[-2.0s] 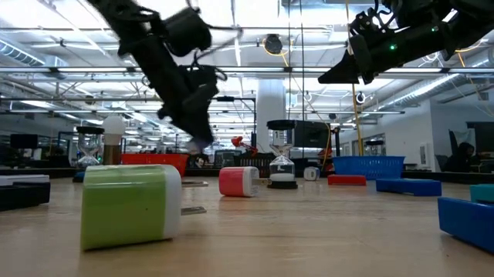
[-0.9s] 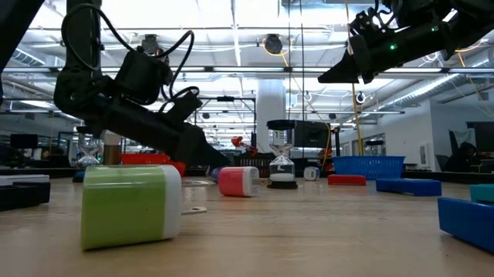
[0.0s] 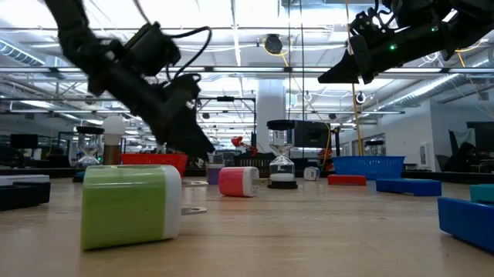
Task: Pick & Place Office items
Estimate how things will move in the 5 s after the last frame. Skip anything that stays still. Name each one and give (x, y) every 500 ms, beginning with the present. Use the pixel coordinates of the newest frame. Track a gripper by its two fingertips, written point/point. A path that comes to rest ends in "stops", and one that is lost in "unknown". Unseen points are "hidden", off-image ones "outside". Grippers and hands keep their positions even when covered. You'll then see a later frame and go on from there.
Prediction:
purple and white charger: (215, 174) (215, 174) (215, 174) (178, 131) (159, 141) (161, 146) (167, 147) (170, 151) (172, 155) hidden (188, 151)
red plastic basket: (154, 165) (154, 165) (154, 165) (154, 165) (154, 165) (154, 165) (154, 165) (155, 165) (155, 165) (166, 165) (170, 165)
robot's left gripper: (207, 155)/(213, 150) (208, 165)/(214, 167) (216, 174)/(219, 177) (184, 131)/(189, 131) (155, 144)/(163, 144) (156, 147)/(163, 148) (169, 149)/(172, 151) (174, 160)/(176, 162) (176, 159)/(178, 162) (189, 156)/(192, 158) (189, 150)/(194, 151)

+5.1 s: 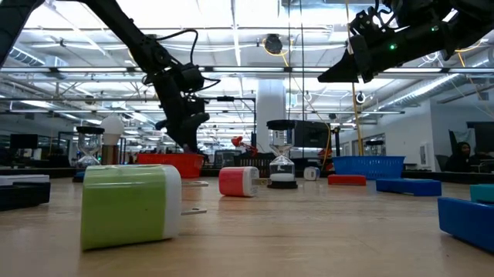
robot's left gripper: (189, 152)/(195, 152) (186, 166)/(194, 165) (184, 166)/(196, 165) (185, 159)/(195, 158) (170, 150)/(176, 151) (179, 159)/(179, 159) (180, 167)/(180, 167) (184, 161)/(184, 161) (203, 132)/(203, 132) (213, 107)/(213, 107) (207, 91)/(207, 91)
robot's right gripper: (318, 78)/(318, 78) (318, 78)/(318, 78) (318, 78)/(318, 78) (318, 78)/(318, 78) (318, 78)/(318, 78) (318, 77)/(318, 77) (318, 77)/(318, 77) (318, 77)/(318, 77) (316, 83)/(316, 83) (303, 87)/(303, 87) (308, 94)/(309, 95)

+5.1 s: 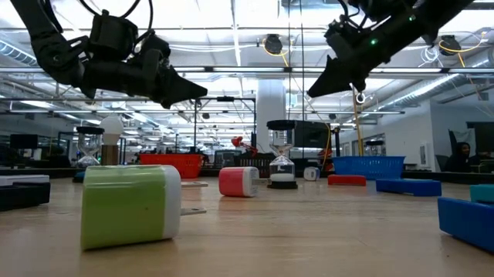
red stapler: (347, 180) (347, 180) (347, 180) (347, 180) (347, 180) (347, 180) (346, 178) (346, 171) (345, 165) (310, 139) (269, 144)
robot's right gripper: (309, 93)/(310, 95) (318, 89)/(323, 93) (332, 112)/(338, 115) (332, 121)/(336, 122) (336, 144)/(339, 141) (331, 162)/(335, 159) (335, 174)/(337, 170) (345, 185)/(346, 182) (342, 175)/(342, 174) (295, 136)/(297, 136) (254, 145)/(255, 145)

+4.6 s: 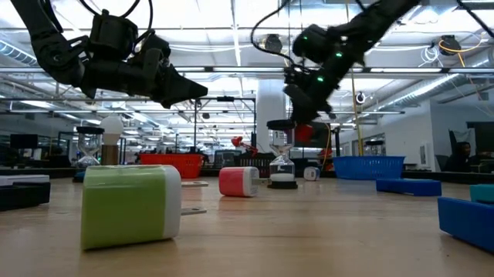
red stapler: (301, 133) (261, 146) (257, 153) (254, 157) (253, 142) (253, 137) (253, 151) (254, 160) hidden hidden hidden
robot's right gripper: (284, 130)/(285, 130) (252, 147)/(253, 147) (250, 154)/(251, 154) (248, 151)/(250, 151) (249, 128)/(250, 128) (256, 131)/(258, 131) (250, 143)/(251, 143) (250, 141)/(254, 141) (252, 108)/(254, 109) (290, 91)/(290, 91) (304, 88)/(304, 88)

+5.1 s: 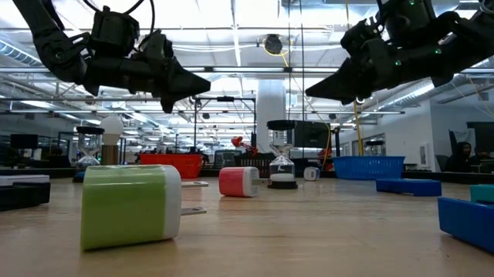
pink and white charger: (239, 182) (239, 182) (239, 182) (239, 182) (239, 182) (239, 182) (239, 182) (231, 168) (212, 162) (192, 158) (172, 155)
robot's left gripper: (211, 86)/(211, 83) (213, 108)/(213, 108) (169, 127)/(169, 127) (141, 127)/(140, 124) (209, 114)/(196, 101) (246, 136)/(231, 134) (251, 174)/(239, 179) (240, 180)/(235, 183) (181, 159)/(184, 160) (167, 172)/(175, 173) (166, 155)/(177, 155)
robot's right gripper: (306, 91)/(306, 91) (310, 97)/(310, 98) stops

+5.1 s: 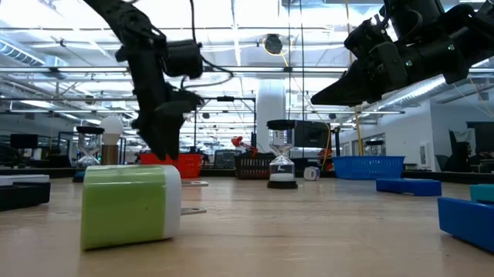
pink and white charger: (168, 154) (158, 169) (190, 125) (180, 154) hidden hidden hidden hidden hidden hidden hidden
robot's left gripper: (164, 163)/(174, 163) (159, 175)/(163, 176) (186, 130)/(191, 131) (176, 159)/(181, 161) (183, 162)/(188, 163) (183, 158)/(191, 159) (210, 117)/(211, 117) (219, 95)/(220, 94) (207, 98)/(207, 97) stops
robot's right gripper: (312, 98)/(311, 100) (312, 98)/(311, 100) (312, 99)/(311, 101) (313, 100)/(311, 101) (313, 100)/(311, 101) (313, 99)/(311, 101) (312, 99)/(311, 101) (312, 98)/(311, 100) (342, 117)/(342, 117) (418, 131)/(418, 131) (435, 158)/(435, 158)

